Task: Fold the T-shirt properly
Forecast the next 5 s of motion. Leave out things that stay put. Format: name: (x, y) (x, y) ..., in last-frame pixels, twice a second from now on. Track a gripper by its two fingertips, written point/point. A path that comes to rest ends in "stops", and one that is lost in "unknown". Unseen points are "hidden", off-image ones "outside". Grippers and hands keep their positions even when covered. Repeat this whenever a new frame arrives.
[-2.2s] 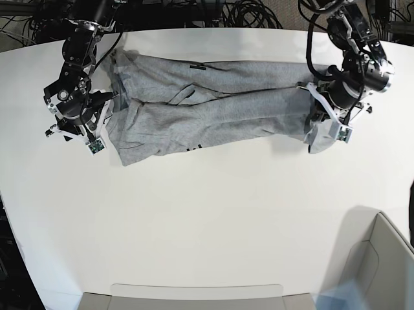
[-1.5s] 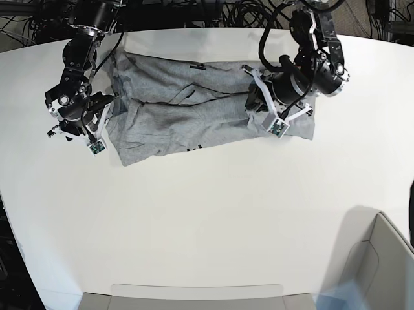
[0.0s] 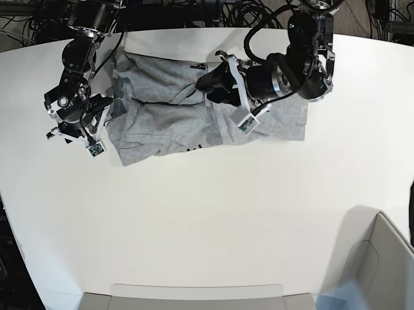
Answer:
grey T-shirt: (201, 105) (201, 105) (201, 105) (201, 105) (203, 105) (207, 105) (185, 124) (166, 141) (188, 134) (197, 136) (207, 145)
robot's left gripper: (211, 91)/(202, 80) (253, 108)/(253, 107) (253, 113)/(252, 112) (253, 113)/(253, 113) (259, 113)/(258, 112) (263, 114)/(262, 113) (290, 123)/(289, 123) (298, 118)/(298, 118) (306, 118)/(306, 118) (305, 114)/(304, 114) (304, 107)/(303, 107)
robot's right gripper: (99, 124)/(83, 131) (99, 124)/(83, 131) (102, 133)/(85, 138) (92, 100)/(78, 101) (135, 100)/(124, 100) (172, 112)/(161, 114) (129, 150)/(128, 150) (137, 165)/(135, 166) (186, 137)/(184, 138) (213, 136)/(199, 151) (243, 150)/(235, 167)

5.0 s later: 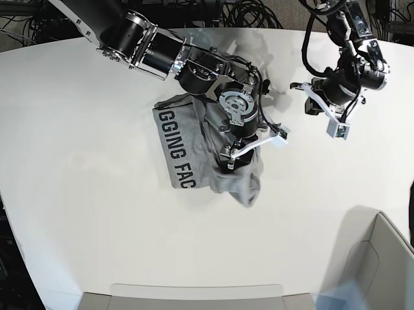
grey T-shirt: (207, 145) (209, 143) (215, 139) (219, 144) (222, 151) (219, 159) (217, 161) (217, 165) (239, 183) (286, 191) (300, 184)
robot's left gripper: (304, 107)/(303, 107) (304, 108)/(304, 107) (286, 126)/(285, 126) (209, 117)/(208, 116) (223, 100)/(222, 100) (244, 154)/(244, 154) (245, 196)/(245, 195) (208, 154)/(208, 154) (228, 152)/(227, 152) (294, 158)/(293, 158) (328, 176)/(327, 176)
robot's right gripper: (243, 150)/(235, 167) (266, 164)/(254, 182) (196, 199)/(190, 204) (135, 178)/(135, 179) (164, 150)/(164, 150) (209, 115)/(209, 115) (155, 151)/(155, 151) (99, 133)/(99, 134) (100, 132)/(100, 132) (102, 132)/(101, 132) (98, 148)/(97, 148)

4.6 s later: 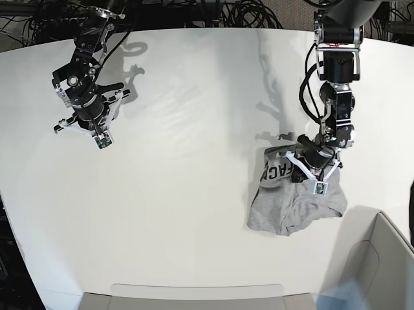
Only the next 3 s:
grey T-shirt: (296, 192) (300, 182) (302, 178) stops
robot's left gripper: (296, 159)/(296, 159) (327, 168)/(327, 168) (331, 77)/(331, 77) (325, 16)/(325, 16) outside outside outside
robot's right gripper: (102, 132)/(101, 132) (102, 141)/(102, 141) (98, 65)/(98, 65) (97, 4)/(97, 4) outside outside outside

